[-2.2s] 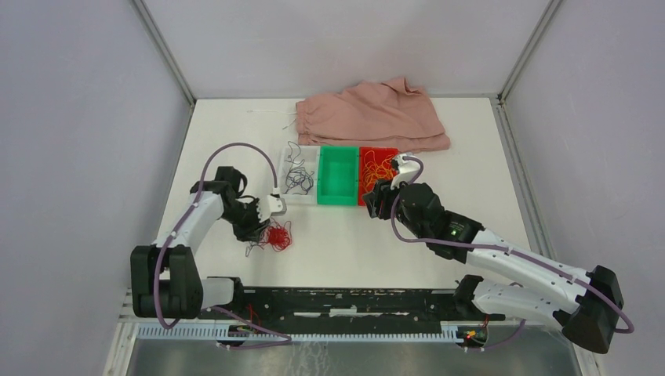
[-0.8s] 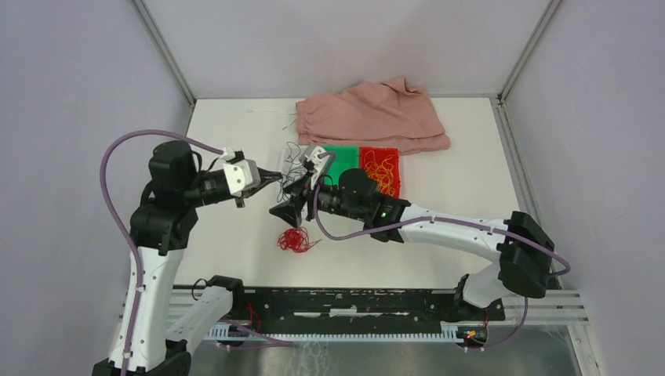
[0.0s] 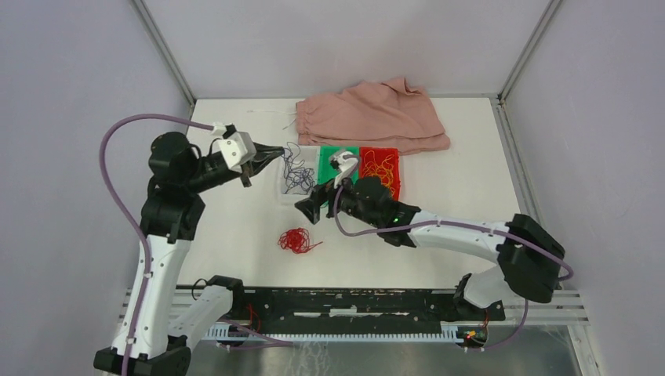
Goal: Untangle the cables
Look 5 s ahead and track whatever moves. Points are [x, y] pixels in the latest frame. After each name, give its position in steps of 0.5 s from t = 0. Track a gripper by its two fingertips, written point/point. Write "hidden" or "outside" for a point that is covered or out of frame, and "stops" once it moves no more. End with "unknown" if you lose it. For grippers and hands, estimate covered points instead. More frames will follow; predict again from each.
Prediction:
robot's left gripper: [284, 149]/[284, 149] [291, 146]/[291, 146] [294, 148]/[294, 148] [297, 153]/[297, 153] [289, 142]/[300, 158] [256, 141]/[275, 165] [261, 177]/[276, 201] [262, 178]/[276, 202] [265, 178]/[279, 202] [282, 188]/[288, 220] [288, 201]/[290, 232]
robot's right gripper: [297, 202]/[318, 186] [335, 194]/[359, 180] [364, 199]/[388, 188] [368, 205]/[393, 194] [366, 202]/[391, 193] [325, 219]/[345, 206] [309, 248]/[323, 238] [308, 245]/[314, 241] [311, 234]/[311, 234] [299, 209]/[299, 209] [303, 215]/[316, 204]

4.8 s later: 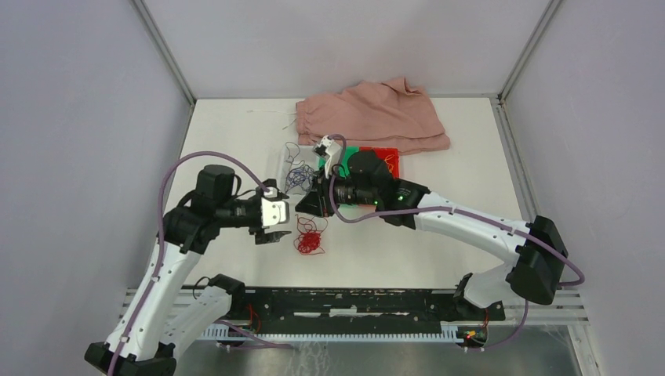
red cable: [309, 238] [309, 238] [309, 238] [306, 239] [302, 239] [297, 232] [292, 223] [282, 220] [284, 215] [295, 209] [292, 206]
robot's left gripper: [289, 199]/[291, 231] [287, 200]/[289, 232] [287, 198]/[288, 231] [293, 193]/[296, 220] [296, 205]/[296, 207] [299, 181]/[299, 181] [293, 157]/[293, 157] [288, 128]/[288, 128] [281, 103]/[281, 103] [266, 74]/[266, 74] [223, 9]/[223, 9]
robot's right gripper: [296, 207]/[299, 205] [319, 226]/[335, 221] [315, 223]/[315, 223] [302, 214]/[302, 214] [295, 221]/[295, 221] [278, 214]/[283, 210] [270, 210]/[274, 208] [271, 221]/[278, 217] [285, 232]/[293, 227] [294, 234]/[304, 229] [303, 234]/[312, 230]

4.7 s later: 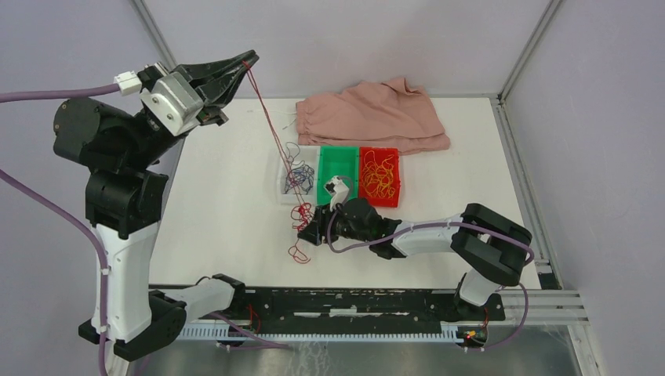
red cable: [296, 205] [288, 208] [280, 211] [280, 214] [294, 217] [292, 209] [288, 199] [292, 195] [299, 194] [305, 192] [308, 192]
robot's left gripper: [254, 51]/[254, 51] outside [228, 51]/[228, 51] [272, 97]/[272, 97] [274, 107]/[274, 107] [265, 85]/[265, 85] [208, 50]/[208, 50] outside [148, 15]/[148, 15] [234, 48]/[234, 48] [260, 61]/[260, 61]
robot's right gripper: [299, 234]/[308, 230] [304, 233]/[316, 228] [304, 217]/[325, 202] [296, 196]/[315, 176] [277, 195]/[297, 179] [283, 204]/[304, 193] [290, 214]/[309, 206] [316, 229]/[337, 222] [315, 218]/[337, 211] [298, 193]/[313, 175] [281, 204]/[291, 186]

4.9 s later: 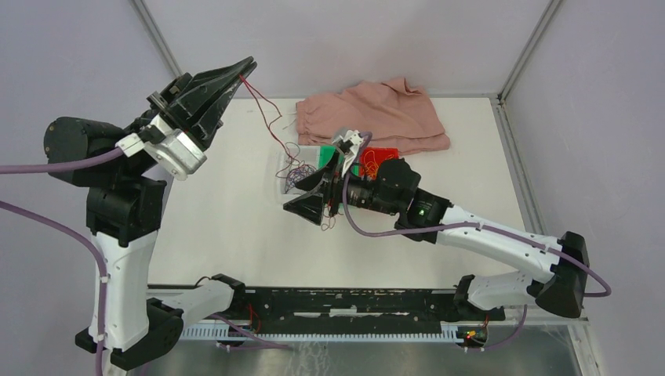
red cable: [309, 190] [306, 196] [303, 202] [289, 211] [278, 208] [276, 199] [271, 195] [258, 195] [242, 194] [254, 184] [268, 179]
robot's left gripper: [257, 59]/[257, 59] [260, 63]/[260, 63] [258, 67]/[258, 67] [260, 63]/[260, 63] [258, 45]/[258, 45] outside outside outside outside stops
robot's right gripper: [284, 204]/[295, 185] [275, 203]/[284, 188] [267, 214]/[274, 199] [263, 216]/[268, 206] [261, 237]/[266, 231] [283, 246]/[289, 242] [304, 248]/[311, 245] [303, 231]/[316, 223] [303, 240]/[316, 227] [280, 258]/[291, 240] [299, 233]/[299, 233]

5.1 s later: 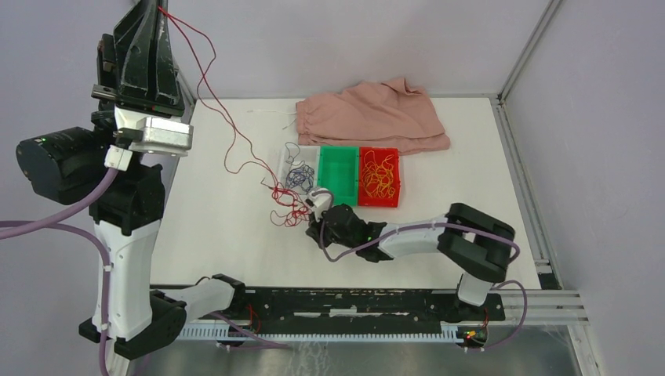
red cable: [270, 179] [314, 221] [309, 229] [304, 238] [300, 240] [299, 232] [299, 224] [299, 217] [301, 215] [303, 213] [305, 211]
robot's left gripper: outside [257, 130]/[257, 130] [286, 177]/[295, 216] [295, 183]/[304, 218] [307, 190]/[308, 197] [307, 186]/[307, 186] [303, 181]/[303, 181] [303, 175]/[303, 175] [302, 174]/[302, 174] [296, 154]/[296, 154] [295, 159]/[295, 159]
robot's right gripper: [308, 229]/[308, 229] [339, 202]/[339, 202] [334, 196]/[334, 196] [316, 164]/[316, 164] [306, 164]/[306, 164] [306, 172]/[307, 170] [332, 186]/[356, 161] [311, 209]/[329, 192] [310, 198]/[311, 197] [313, 215]/[315, 214] [322, 218]/[338, 201]

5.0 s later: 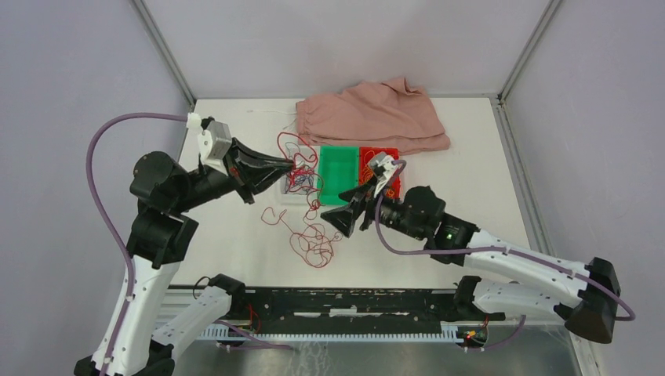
red cable: [306, 211] [305, 219] [305, 225] [308, 243] [310, 250] [310, 250] [310, 250] [316, 247] stops
robot's left gripper: [295, 163]/[295, 163] [299, 185]/[299, 185] [299, 197]/[299, 197] [299, 189]/[303, 204] [294, 205]/[297, 218] [294, 205]/[297, 218] [293, 204]/[296, 217] [295, 202]/[298, 217] [302, 201]/[304, 219] [302, 213]/[303, 224] [304, 214]/[304, 214]
robot's right gripper: [321, 214]/[337, 196] [309, 200]/[321, 177] [308, 173]/[308, 173] [302, 178]/[302, 178] [333, 229]/[346, 217] [347, 269]/[360, 258] [339, 260]/[344, 255] [335, 240]/[335, 240] [316, 222]/[316, 222] [312, 225]/[312, 225] [302, 229]/[303, 228]

